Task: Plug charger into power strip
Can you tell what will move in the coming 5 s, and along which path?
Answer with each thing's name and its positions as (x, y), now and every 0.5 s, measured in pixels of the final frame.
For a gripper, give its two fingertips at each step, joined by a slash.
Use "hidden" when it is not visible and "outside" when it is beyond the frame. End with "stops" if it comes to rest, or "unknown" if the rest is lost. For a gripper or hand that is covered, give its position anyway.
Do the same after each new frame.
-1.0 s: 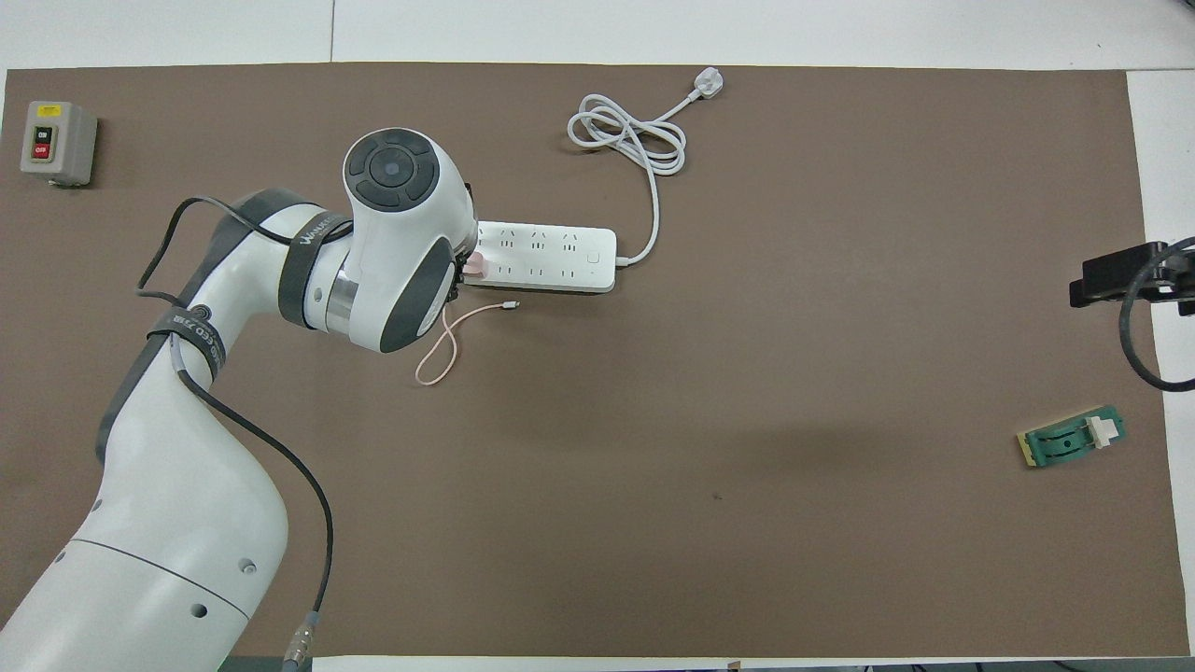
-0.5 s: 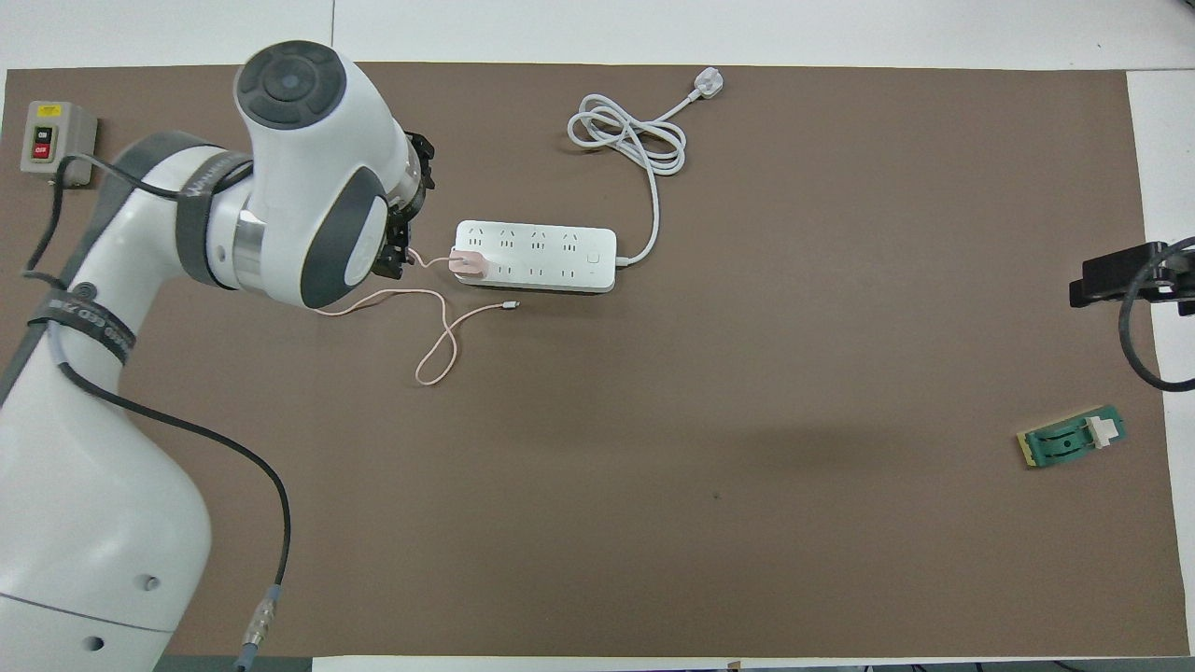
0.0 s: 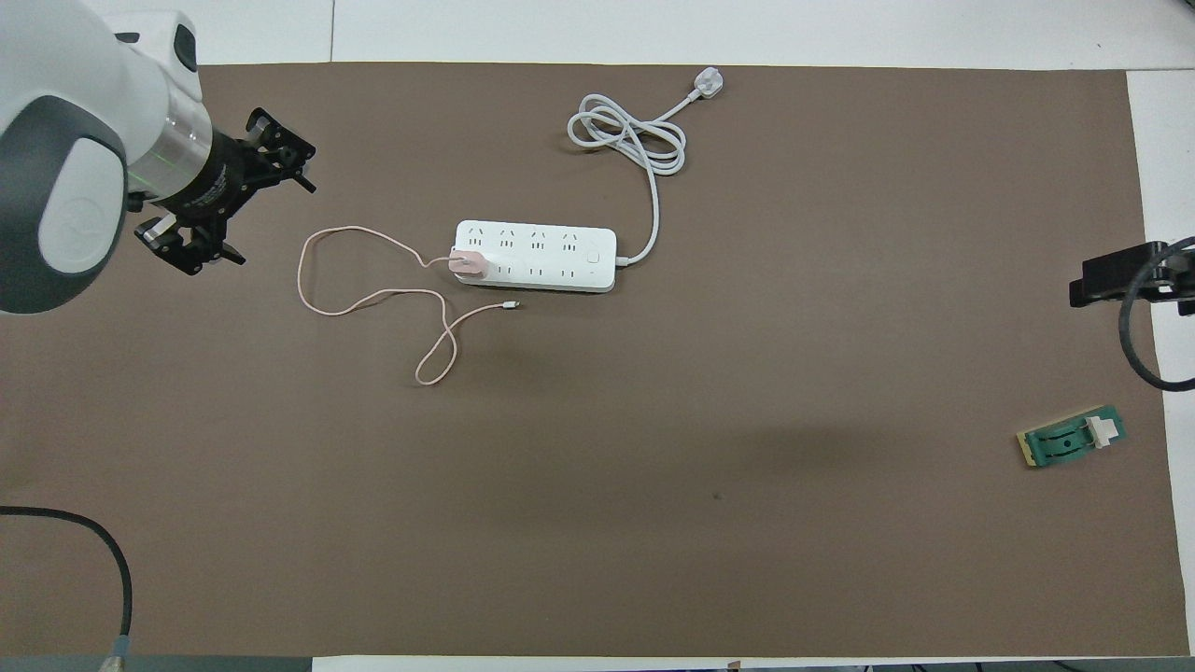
robot's left gripper: (301, 187)/(237, 253) (149, 232)/(43, 254) (50, 254)/outside (54, 312)/outside (135, 323)/(35, 335) (165, 304)/(68, 313) (164, 287)/(74, 302) (159, 281)/(66, 288) (157, 276)/(65, 282) stops

